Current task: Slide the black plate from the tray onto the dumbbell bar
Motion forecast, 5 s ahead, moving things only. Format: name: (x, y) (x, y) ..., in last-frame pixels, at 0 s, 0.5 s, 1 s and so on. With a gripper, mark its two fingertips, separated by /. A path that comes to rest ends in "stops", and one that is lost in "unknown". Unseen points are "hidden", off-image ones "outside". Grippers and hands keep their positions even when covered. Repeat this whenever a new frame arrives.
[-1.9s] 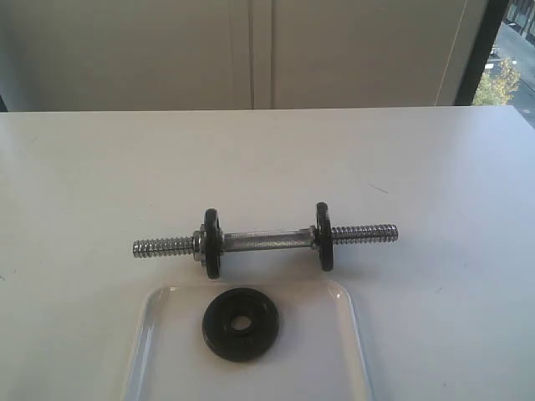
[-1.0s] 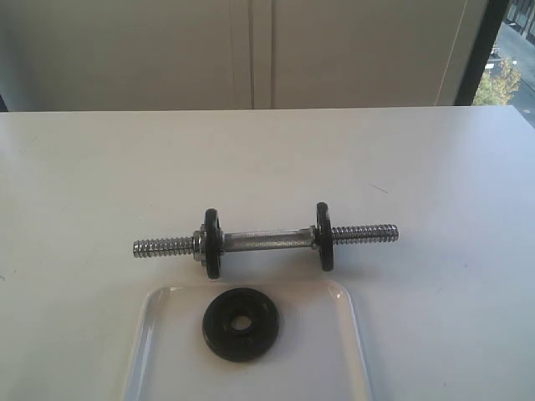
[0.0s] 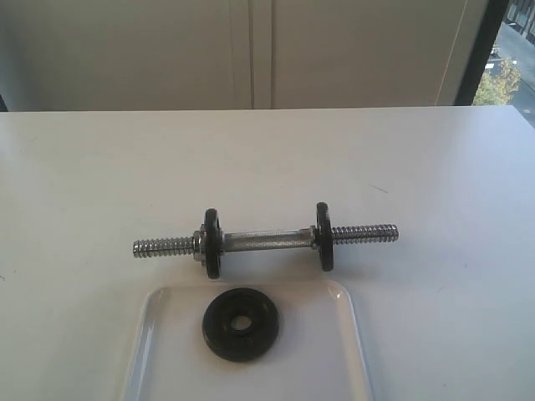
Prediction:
chrome dumbbell bar with plates: (266, 241) (266, 241) (266, 241) (266, 241) (266, 241) (266, 241) (266, 241) (266, 240) (261, 238) (248, 241) (235, 237)
robot's left gripper: outside outside outside (153, 195)/(155, 196) (278, 216)/(279, 219) (281, 205)/(292, 247) (287, 217)/(300, 256) (289, 222)/(303, 260) (293, 235)/(301, 255) (279, 236)/(286, 257) (263, 224)/(270, 245)

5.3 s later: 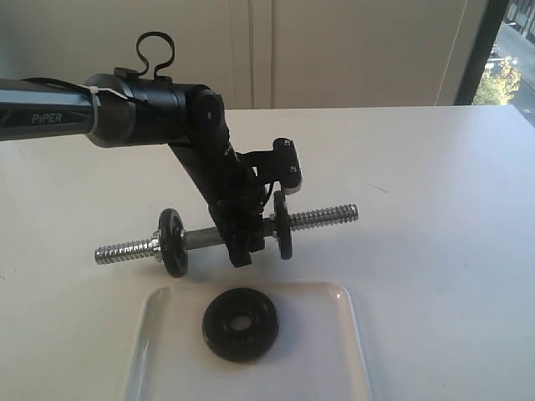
black weight plate: (241, 324) (241, 324) (241, 324) (241, 324) (241, 324) (241, 324) (241, 324) (245, 329) (254, 338) (319, 272) (383, 207)
chrome dumbbell bar with plates: (227, 235) (218, 232) (213, 231) stops
robot's left gripper: (257, 227)/(263, 248) (249, 223)/(257, 242) (244, 220)/(252, 239) (245, 223)/(253, 241) (246, 226)/(254, 245) stops
robot's right gripper: outside outside (309, 302)/(309, 302) (227, 309)/(251, 289) (183, 330)/(263, 287) (189, 351)/(263, 308) (200, 344)/(268, 291) (204, 354)/(270, 303) (219, 363)/(283, 317) (259, 288)/(331, 246) (349, 206)/(417, 186)

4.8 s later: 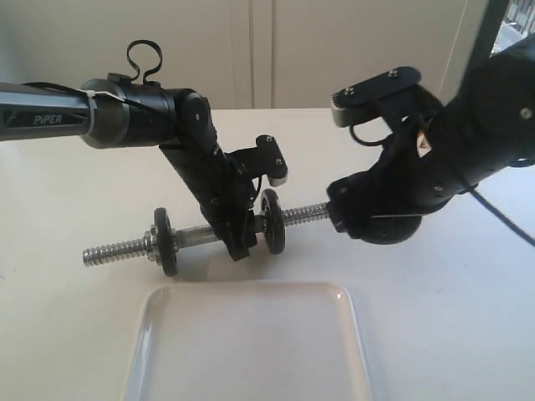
black weight plate: (381, 213) (385, 198) (383, 195) (374, 203) (371, 175) (352, 158) (346, 161) (340, 161) (334, 158) stops
chrome dumbbell bar with plates: (214, 233) (214, 235) (205, 236) (217, 198) (213, 210) (209, 216) (210, 221) stops
robot's left gripper: (246, 227)/(254, 245) (246, 230)/(253, 248) (238, 231)/(245, 249) (235, 180)/(244, 199) (235, 193)/(244, 212) (232, 202)/(240, 220) (235, 209)/(241, 228) (236, 209)/(242, 228) (236, 210)/(242, 229) (238, 212)/(246, 230) (238, 209)/(247, 227)
robot's right gripper: (333, 226)/(404, 195) (352, 197)/(406, 197) (357, 186)/(396, 204) (350, 190)/(383, 214) (352, 162)/(377, 190) (338, 140)/(360, 171) (327, 143)/(348, 174) (328, 138)/(347, 174) (316, 136)/(335, 174) (316, 134)/(335, 169) (315, 137)/(336, 166)

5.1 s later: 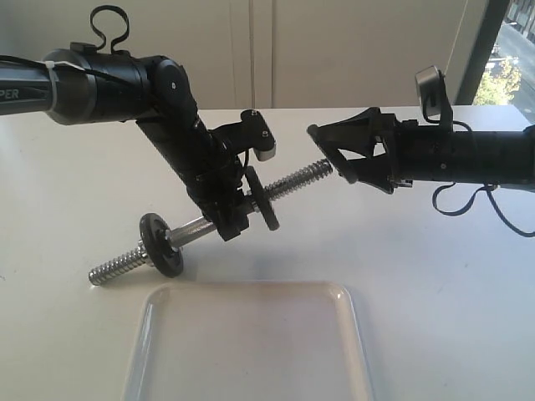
black weight plate: (332, 155) (328, 160) (324, 165) (297, 180) (277, 192) (276, 193) (278, 206) (281, 218) (277, 225) stops
chrome dumbbell bar with plates: (211, 222) (212, 222) (212, 221) (214, 221) (215, 221) (215, 221) (212, 228) (209, 235) (202, 240) stops
robot's left gripper: (238, 209)/(248, 226) (239, 207)/(248, 225) (239, 207)/(249, 225) (241, 207)/(250, 224) (243, 206)/(253, 223) (243, 207)/(253, 224) (246, 215)/(256, 232) (243, 227)/(252, 244) (235, 234)/(243, 252) stops
robot's right gripper: (316, 137)/(336, 167) (320, 139)/(341, 179) (308, 141)/(328, 185) (275, 159)/(301, 200) (252, 170)/(284, 209) (250, 171)/(285, 213) (288, 155)/(315, 201) (338, 161)/(365, 202) (349, 121)/(349, 122) outside (407, 74)/(407, 74)

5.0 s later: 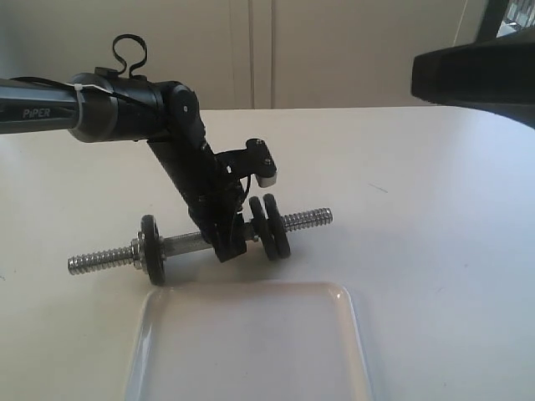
robot's left gripper: (235, 237)/(243, 255) (237, 240)/(244, 258) (234, 243)/(245, 270) (231, 234)/(242, 262) (226, 205)/(237, 234) (196, 132)/(198, 134) outside outside outside outside outside
robot's right gripper: (407, 74)/(407, 74) (408, 83)/(408, 83) (408, 83)/(408, 83) (410, 81)/(410, 81) (411, 80)/(411, 80) (432, 66)/(432, 66) (493, 100)/(493, 100) (488, 121)/(488, 121) (487, 122)/(488, 122) (485, 127)/(485, 127) (485, 129)/(485, 129)

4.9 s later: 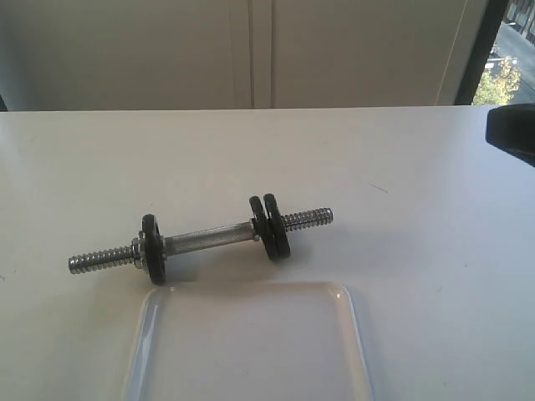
robot's right gripper: (484, 129)/(484, 129) (485, 129)/(485, 129) (485, 129)/(485, 129) (485, 129)/(485, 129) (485, 129)/(485, 129) (529, 110)/(529, 109) outside outside outside outside outside

